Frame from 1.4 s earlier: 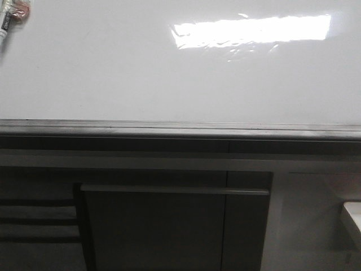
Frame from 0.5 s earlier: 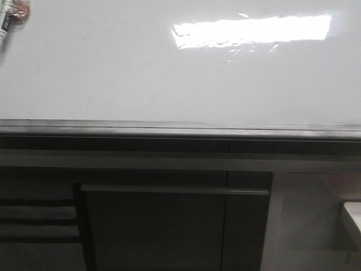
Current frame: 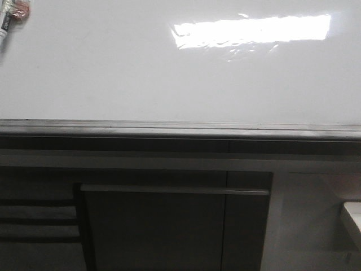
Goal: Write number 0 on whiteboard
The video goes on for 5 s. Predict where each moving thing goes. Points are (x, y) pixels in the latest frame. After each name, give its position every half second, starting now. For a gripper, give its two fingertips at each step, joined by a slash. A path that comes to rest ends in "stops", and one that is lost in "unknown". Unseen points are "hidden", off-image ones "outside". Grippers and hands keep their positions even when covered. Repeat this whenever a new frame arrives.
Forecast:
marker with taped red magnet: (10, 13) (10, 13) (10, 13) (10, 13) (10, 13) (10, 13) (11, 13) (13, 13) (12, 7) (46, 4) (88, 17)
robot's left gripper: outside outside outside outside outside outside outside/(4, 16) outside/(2, 20) outside outside (44, 33)/(40, 38)
robot's right gripper: outside outside outside outside outside outside outside outside outside outside (294, 0)/(298, 0)

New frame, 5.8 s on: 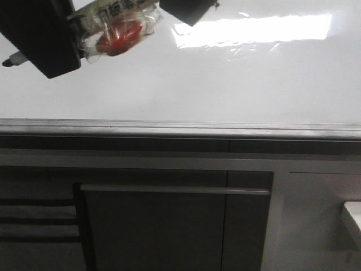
marker with taped red magnet: (101, 25) (99, 26) (99, 26) (102, 22) (128, 4) (195, 0) (290, 14) (251, 13) (235, 30) (227, 51) (236, 33)
robot's left gripper: (50, 38)/(46, 42) (49, 38)/(45, 42) (48, 37)/(43, 42) (56, 32)/(42, 46) (51, 29)/(37, 46) outside outside outside outside stops
robot's right gripper: outside (165, 7)/(170, 3) (167, 9)/(170, 6) (166, 8)/(169, 6) outside outside outside (270, 15)/(278, 19) (279, 12)/(286, 17) (247, 43)/(254, 47) (273, 29)/(280, 33)

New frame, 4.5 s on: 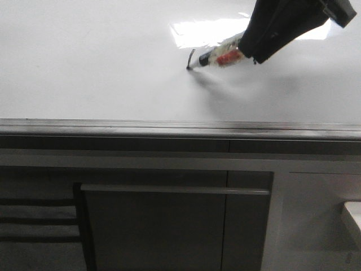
marker with taped red magnet: (227, 51) (236, 32) (247, 26) (260, 28) (273, 30) (267, 20) (257, 8) (252, 0) (253, 0) hidden hidden
robot's left gripper: outside outside outside outside outside outside outside outside/(170, 1) outside/(170, 1) outside outside
robot's right gripper: (247, 43)/(254, 47) (273, 29)/(280, 32) (250, 13)/(257, 17) outside (338, 42)/(342, 45) outside/(321, 2) outside outside outside outside outside

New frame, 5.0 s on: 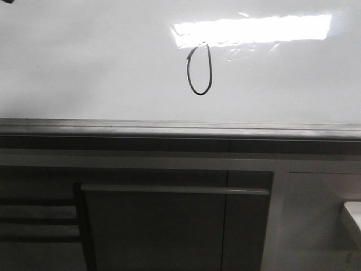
marker with taped red magnet: hidden hidden hidden (9, 29) (11, 31) (14, 35) stops

